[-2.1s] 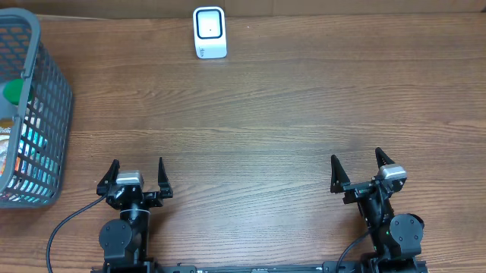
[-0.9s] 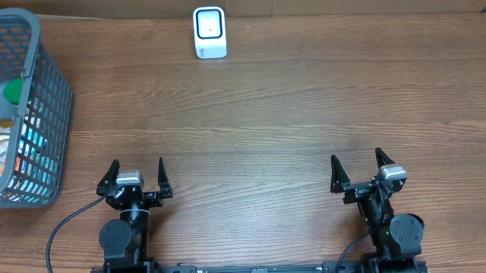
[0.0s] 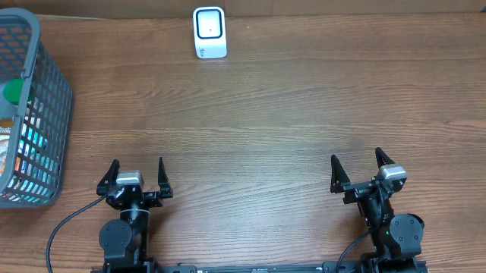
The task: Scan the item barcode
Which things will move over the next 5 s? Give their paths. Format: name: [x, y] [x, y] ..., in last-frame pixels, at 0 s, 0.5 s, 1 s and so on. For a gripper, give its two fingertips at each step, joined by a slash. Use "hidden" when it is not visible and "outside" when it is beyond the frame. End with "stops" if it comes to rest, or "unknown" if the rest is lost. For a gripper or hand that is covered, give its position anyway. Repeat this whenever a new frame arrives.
robot's left gripper: [118, 161]/[160, 159] [123, 160]/[162, 157] [116, 157]/[158, 153] [112, 148]/[155, 145] [113, 132]/[156, 128] [100, 103]/[147, 96] [107, 91]/[150, 80] [3, 83]/[52, 56] outside outside outside/[15, 128]

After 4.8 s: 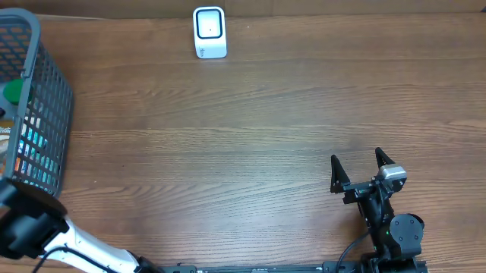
orange tissue pack: [11, 162] [11, 162] hidden hidden hidden [92, 55] [187, 86] [202, 98] [216, 105] [237, 106] [270, 121]
robot's left gripper: outside/[2, 118] [3, 162]/[24, 139] [17, 169]/[30, 153] [22, 162]/[23, 162] outside [89, 40]/[89, 40] [190, 76]/[190, 76] [208, 91]/[208, 91] [224, 94]/[224, 95] [239, 91]/[239, 91] [278, 118]/[278, 118]

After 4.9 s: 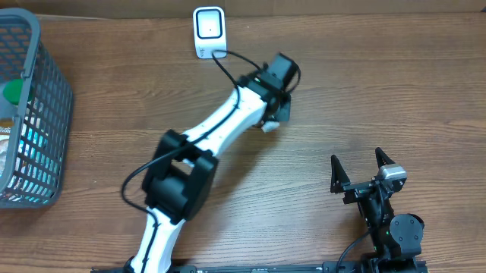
robot's left gripper: [274, 112]/[275, 112] [268, 119]/[292, 121] [222, 64]/[257, 67] outside/[43, 32] outside outside outside outside outside outside/[18, 119] [18, 150]/[40, 134]

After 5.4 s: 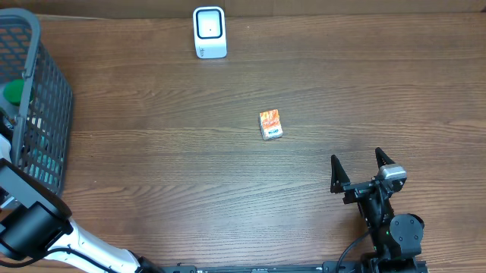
small teal tissue pack: [31, 143] [29, 141] hidden [148, 88] [233, 109] [241, 118] [247, 126] stops
robot's left gripper: [27, 146]/[32, 142] [22, 141]/[22, 141] outside [141, 87]/[141, 86] [231, 111]/[231, 111] [227, 127]/[242, 117] [122, 63]/[152, 46] outside outside outside [3, 164]/[18, 144]

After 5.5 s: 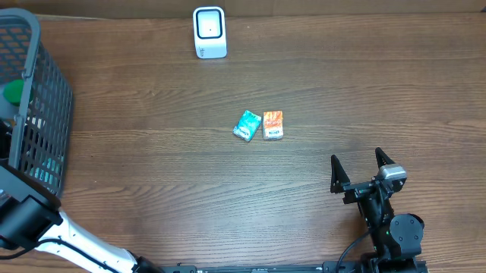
teal wipes packet: [35, 174] [35, 174] [29, 169] [22, 163] hidden [111, 99] [200, 132] [217, 138] stops
robot's left gripper: [37, 162]/[52, 145] [34, 171]/[52, 153] [46, 168]/[47, 167] outside outside [140, 79]/[141, 78] [206, 118]/[215, 112] [199, 109]/[231, 94] [179, 73]/[222, 60] [171, 72]/[215, 62] [140, 68]/[183, 55]

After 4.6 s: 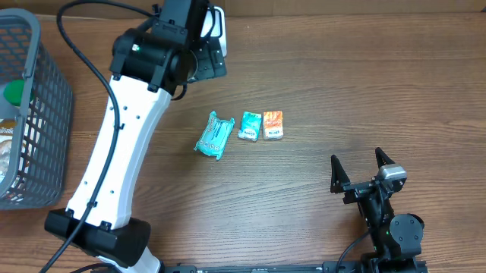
brown and white snack pouch: [11, 147] hidden [11, 147] [11, 147] [11, 147] [11, 147] [11, 147] [10, 145] [9, 138] hidden [29, 55]
robot's left gripper: [167, 71]/[211, 61] [128, 62]/[171, 47] outside outside outside outside/[22, 133] outside/[23, 143] [9, 148]/[13, 146] outside/[2, 135] outside [62, 43]/[67, 41]

